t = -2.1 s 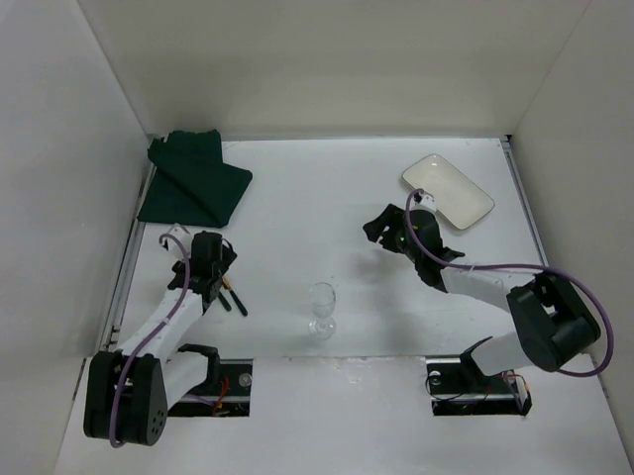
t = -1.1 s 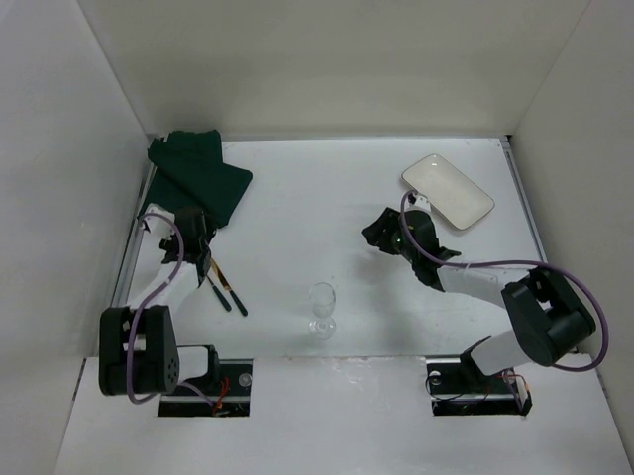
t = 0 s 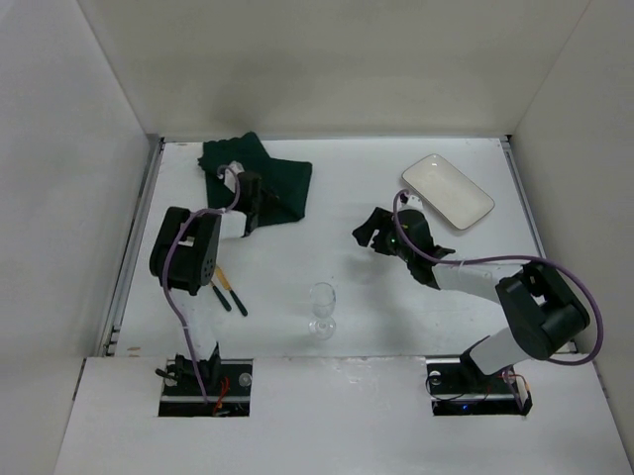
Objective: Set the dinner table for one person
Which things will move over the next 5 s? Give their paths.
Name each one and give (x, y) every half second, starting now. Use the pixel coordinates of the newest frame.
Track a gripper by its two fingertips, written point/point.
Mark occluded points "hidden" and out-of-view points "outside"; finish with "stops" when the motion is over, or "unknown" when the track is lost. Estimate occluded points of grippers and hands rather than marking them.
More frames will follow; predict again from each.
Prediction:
dark green placemat: (260, 182) (296, 198) (296, 198) (296, 198) (303, 191) (327, 199) (322, 212) (328, 225) (330, 232) stops
robot's left gripper: (273, 200)/(276, 198) (291, 222)/(300, 216) (247, 223)/(258, 211) (236, 221)/(243, 209) (240, 217)/(241, 215) (247, 229)/(248, 226) (249, 257)/(251, 255) (256, 275)/(258, 273) (249, 277)/(259, 270) (239, 268)/(248, 261) (244, 274)/(253, 267)
robot's right gripper: (355, 231)/(373, 237) (357, 231)/(373, 238) (347, 218)/(358, 226) (345, 218)/(348, 221) (367, 198)/(367, 198) (385, 250)/(385, 250) (396, 256)/(396, 256) (407, 264)/(407, 264) (415, 259)/(425, 268) (390, 268)/(394, 270) (396, 252)/(409, 260)

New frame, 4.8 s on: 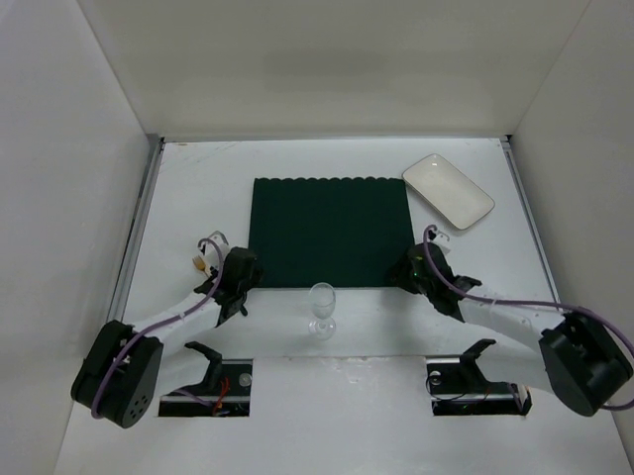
white rectangular plate: (448, 191) (448, 191) (448, 191) (444, 184) (447, 175) (353, 198) (332, 230) (323, 233) stops
robot's left gripper: (245, 274)/(254, 268) (246, 253)/(257, 245) (251, 246)/(262, 238) (251, 245)/(262, 237) (250, 246)/(261, 238) (241, 246)/(251, 237) (236, 245)/(245, 236) (236, 246)/(246, 236) (236, 246)/(246, 236) (246, 247)/(252, 242) (244, 242)/(252, 235)
robot's right gripper: (388, 271)/(396, 275) (437, 211)/(447, 222) (471, 216)/(475, 227) (468, 214)/(468, 214) (472, 205)/(472, 205) (392, 209)/(392, 209) (370, 234)/(371, 234) (361, 235)/(361, 235) (369, 218)/(380, 224) (353, 222)/(353, 222) (326, 268)/(335, 260)

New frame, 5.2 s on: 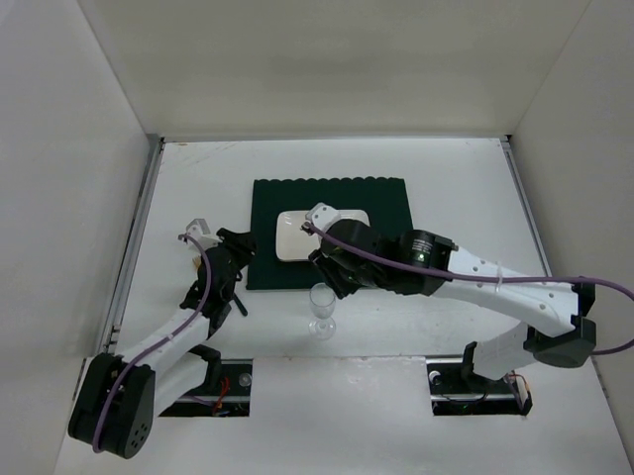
clear stemmed glass: (322, 310) (322, 310) (325, 298) (351, 247) (396, 170) stops
robot's left gripper: (242, 240)/(251, 233) (243, 243)/(252, 235) (242, 242)/(251, 235) (243, 242)/(252, 235) (244, 245)/(253, 238) (244, 246)/(254, 239) (244, 247)/(253, 240) (243, 246)/(253, 238) (236, 244)/(240, 241) (227, 297)/(236, 292) (231, 303)/(241, 298)
robot's right gripper: (326, 279)/(335, 271) (326, 286)/(332, 279) (327, 283)/(327, 283) (376, 195)/(376, 195) (414, 151)/(414, 151) (409, 152)/(409, 152) (405, 150)/(409, 150) (403, 133)/(423, 134) (414, 176)/(414, 176) (387, 227)/(391, 228) (376, 233)/(381, 233)

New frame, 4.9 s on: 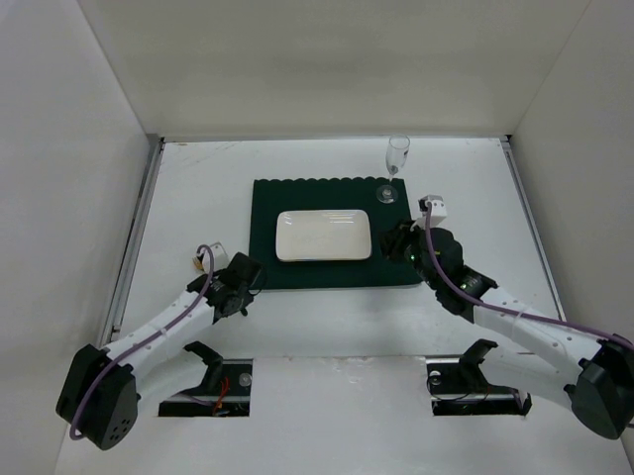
gold knife with dark handle: (229, 287) (232, 284) (228, 281) (275, 221) (358, 218) (388, 223) (386, 232) stops
robot's left gripper: (231, 303)/(240, 298) (237, 301)/(244, 297) (236, 297)/(240, 295) (272, 246)/(277, 244) (379, 237)/(384, 236) (390, 242)/(394, 241) (385, 248)/(394, 246) (371, 242)/(382, 240) (233, 271)/(241, 266) (213, 300)/(222, 293) (216, 296)/(222, 290)
robot's right gripper: (376, 233)/(382, 233) (376, 233)/(381, 233) (378, 232)/(383, 232) (392, 228)/(405, 230) (422, 221)/(433, 228) (421, 221)/(432, 228) (420, 222)/(430, 228) (422, 223)/(428, 226) (407, 230)/(415, 235) (400, 233)/(409, 237) (398, 233)/(408, 236)

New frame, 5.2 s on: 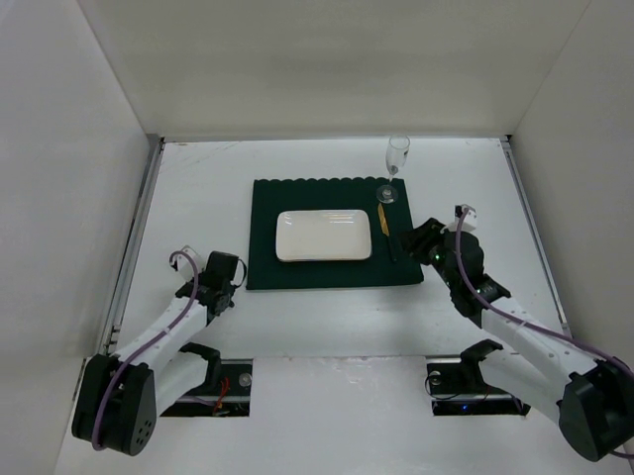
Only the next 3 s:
gold fork with dark handle: (214, 281) hidden hidden hidden hidden (266, 238) (266, 238)
robot's left gripper: (218, 293)/(221, 290) (241, 259)/(246, 257) (266, 243)/(271, 243) (264, 251)/(269, 251) (248, 236)/(272, 232) (214, 253)/(247, 235) (212, 275)/(239, 251)
robot's right gripper: (398, 232)/(408, 236) (397, 234)/(406, 237) (396, 234)/(406, 238) (396, 233)/(406, 237) (396, 232)/(408, 237) (429, 222)/(436, 226) (458, 242)/(470, 254)

